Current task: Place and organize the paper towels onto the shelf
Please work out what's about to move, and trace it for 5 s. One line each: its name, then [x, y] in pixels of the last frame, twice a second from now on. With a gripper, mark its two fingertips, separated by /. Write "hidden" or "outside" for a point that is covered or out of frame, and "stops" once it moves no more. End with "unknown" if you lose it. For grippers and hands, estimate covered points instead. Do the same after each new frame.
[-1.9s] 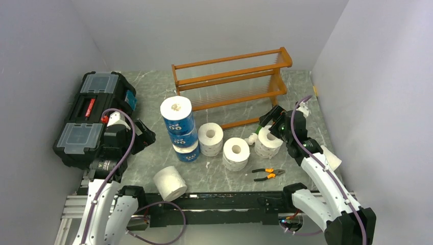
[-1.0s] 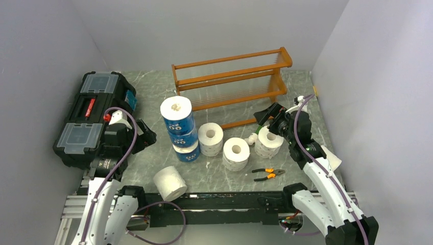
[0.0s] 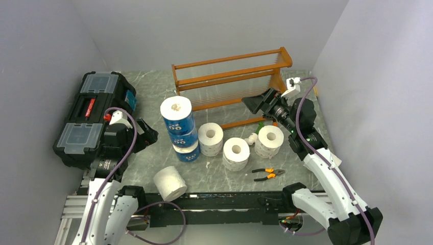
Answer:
robot's left gripper: [139, 141]/[156, 132] [137, 140]/[155, 131] [125, 122]/[145, 113] [139, 115]/[159, 119] [156, 121]/[173, 132] [155, 119]/[173, 130] [136, 118]/[157, 122] [134, 122]/[155, 124] stops
robot's right gripper: [243, 98]/[255, 101] [240, 96]/[251, 100] [229, 107]/[243, 108] [231, 116]/[245, 116] [231, 118]/[245, 117] [231, 119]/[246, 118] [196, 102]/[214, 99] [182, 107]/[201, 102] [180, 106]/[199, 101] [176, 109]/[194, 103] [179, 107]/[190, 103]

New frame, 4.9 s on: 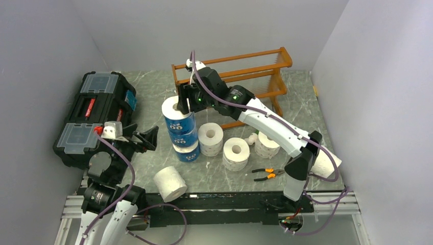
blue-wrapped paper roll: [179, 115] [179, 116] [189, 113] [228, 101] [259, 98] [263, 106] stops
robot's right gripper: [178, 108]/[191, 103] [181, 107]/[190, 104] [187, 105]/[196, 102] [235, 86]/[244, 87] [271, 90]/[279, 95] [281, 86]/[287, 91] [271, 89]/[285, 100] [237, 105]/[254, 109] [184, 118]/[201, 114] [183, 126]/[199, 121] [181, 123]/[197, 118]

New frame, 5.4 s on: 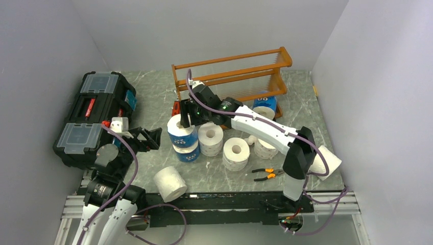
blue-wrapped paper roll: [183, 131] [183, 131] [183, 131] [188, 127] [216, 101] [266, 68] [270, 59] [273, 50] stops
robot's right gripper: [181, 123]/[195, 120] [183, 124]/[193, 121] [184, 124]/[192, 122] [187, 124]/[195, 122] [224, 91]/[233, 91] [280, 62]/[288, 67] [289, 41]/[297, 47] [286, 41]/[293, 47] stops

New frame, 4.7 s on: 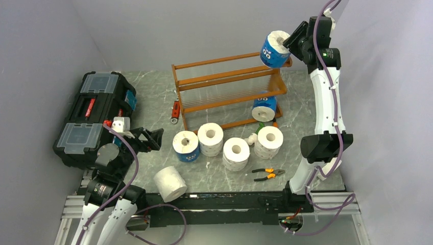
robot's right gripper: [285, 42]/[293, 49] [283, 39]/[295, 50] [278, 40]/[296, 53] [268, 59]/[289, 66] [268, 56]/[289, 61] [275, 55]/[293, 59] [280, 57]/[298, 62] [281, 58]/[301, 64] [285, 59]/[303, 67] [290, 61]/[307, 71] [289, 69]/[304, 80]

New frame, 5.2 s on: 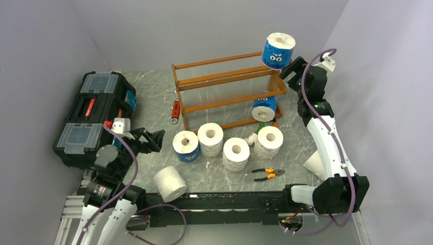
robot's left gripper: [145, 128]/[163, 130] [145, 128]/[163, 130] [145, 128]/[164, 130] [145, 128]/[164, 130] [145, 128]/[164, 130] [145, 128]/[164, 130] [146, 128]/[165, 130] [146, 128]/[165, 130] [146, 128]/[165, 130] [149, 129]/[168, 131] [162, 140]/[178, 138]
robot's right gripper: [284, 68]/[300, 79] [278, 63]/[294, 73] [277, 61]/[293, 71] [279, 60]/[296, 70] [281, 51]/[300, 60] [271, 52]/[291, 59] [268, 54]/[288, 59] [273, 54]/[293, 61] [240, 99]/[258, 100] [202, 136]/[220, 128] [207, 140]/[224, 132]

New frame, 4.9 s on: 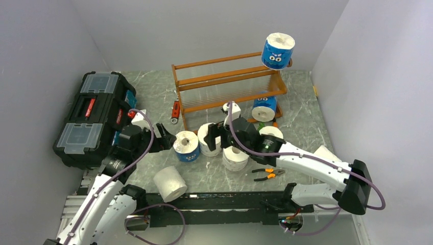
robot's left gripper: [160, 139]/[175, 137] [170, 146]/[185, 143] [169, 142]/[184, 139] [171, 144]/[184, 141] [174, 144]/[182, 142] [170, 144]/[177, 143] [168, 137]/[176, 136] [170, 138]/[178, 138] stops
robot's right gripper: [205, 138]/[222, 131] [211, 144]/[228, 137] [213, 144]/[230, 137] [212, 147]/[230, 140] [216, 141]/[234, 137] [218, 140]/[236, 135] [198, 137]/[217, 130] [186, 138]/[205, 132] [184, 138]/[203, 132] [184, 138]/[198, 134] [186, 139]/[195, 136]

